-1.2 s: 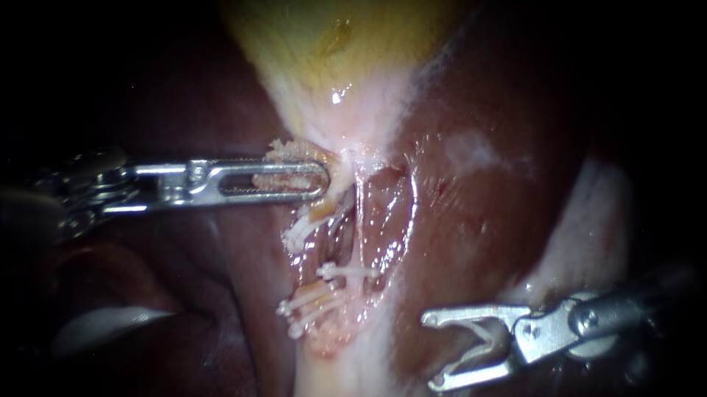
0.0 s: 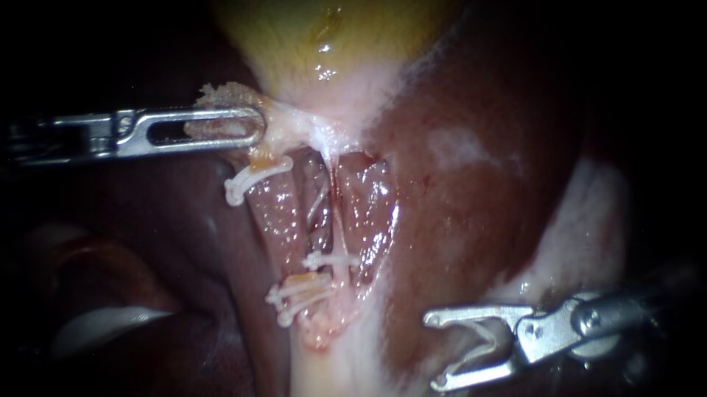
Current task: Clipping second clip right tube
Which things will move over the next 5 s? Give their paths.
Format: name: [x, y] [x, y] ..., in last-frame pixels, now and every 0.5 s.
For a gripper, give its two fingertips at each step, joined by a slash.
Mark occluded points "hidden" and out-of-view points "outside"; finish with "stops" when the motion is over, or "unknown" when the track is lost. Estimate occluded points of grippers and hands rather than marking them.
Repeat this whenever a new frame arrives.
white surgical clip: [468, 348] [450, 309] [432, 269] [400, 238] [373, 237] [353, 244] [338, 251] [340, 255] [337, 260] stops
right gripper: [424, 319]/[432, 386] [408, 283]/[411, 347] [393, 247]/[389, 307] [365, 219]/[358, 271] [346, 219]/[332, 264] [328, 226]/[314, 270] [312, 234]/[300, 277] [310, 238]/[300, 284] [301, 245]/[298, 289] [293, 249]/[292, 272] [295, 251]/[295, 265]

